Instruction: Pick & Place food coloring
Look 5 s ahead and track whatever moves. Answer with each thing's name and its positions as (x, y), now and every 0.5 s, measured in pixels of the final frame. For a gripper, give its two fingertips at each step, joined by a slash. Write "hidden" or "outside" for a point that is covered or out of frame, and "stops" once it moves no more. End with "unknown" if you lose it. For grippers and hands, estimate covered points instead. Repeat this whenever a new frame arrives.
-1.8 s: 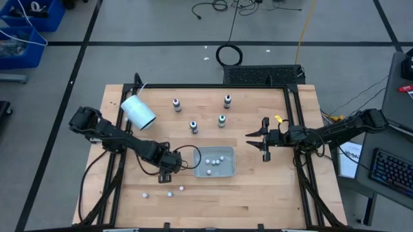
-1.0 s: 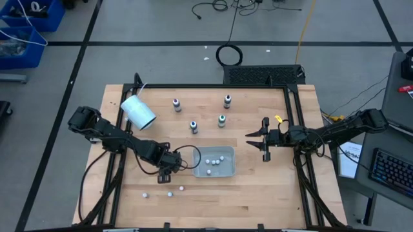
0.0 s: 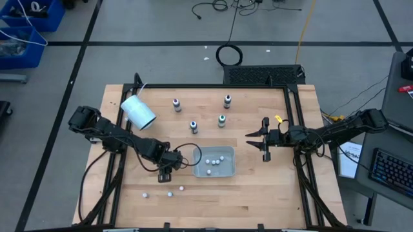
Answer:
robot's left gripper: (170, 163)/(170, 169) (171, 163)/(171, 169) (171, 162)/(171, 168) (172, 160)/(172, 166) (172, 162)/(172, 166) (173, 163)/(173, 165) (190, 152)/(190, 155) (202, 162)/(201, 164) (202, 164)/(201, 166) (203, 167)/(202, 169) (203, 165)/(201, 172)

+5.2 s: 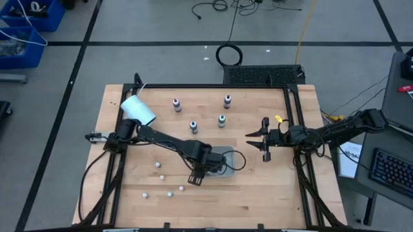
robot's left gripper: (203, 164)/(201, 173) (190, 151)/(189, 162) (172, 158)/(173, 169) (154, 154)/(159, 162) (157, 160)/(163, 167) (155, 161)/(161, 169) (154, 160)/(160, 167) (158, 164)/(161, 167) (160, 165)/(161, 167) (170, 162)/(171, 164) (187, 149)/(188, 151)

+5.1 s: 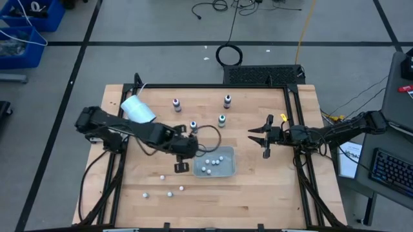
robot's left gripper: (191, 149)/(191, 152) (204, 157)/(204, 159) (201, 158)/(201, 160) (199, 161)/(199, 163) (200, 161)/(199, 166) (200, 160)/(199, 167) (194, 156)/(194, 163) (166, 166)/(168, 172) (161, 169)/(164, 173) (163, 176)/(166, 180) (163, 175)/(167, 181)

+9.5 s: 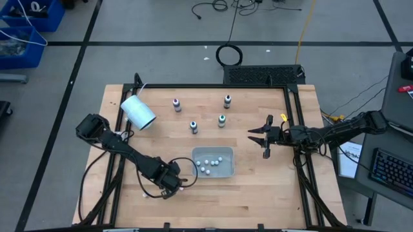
robot's left gripper: (165, 180)/(165, 182) (165, 177)/(166, 179) (179, 163)/(180, 165) (200, 149)/(200, 152) (203, 153)/(203, 156) (205, 158)/(205, 160) (205, 159)/(205, 161) (205, 156)/(205, 163) (193, 152)/(194, 160) (180, 179)/(180, 188) (182, 183)/(182, 191)

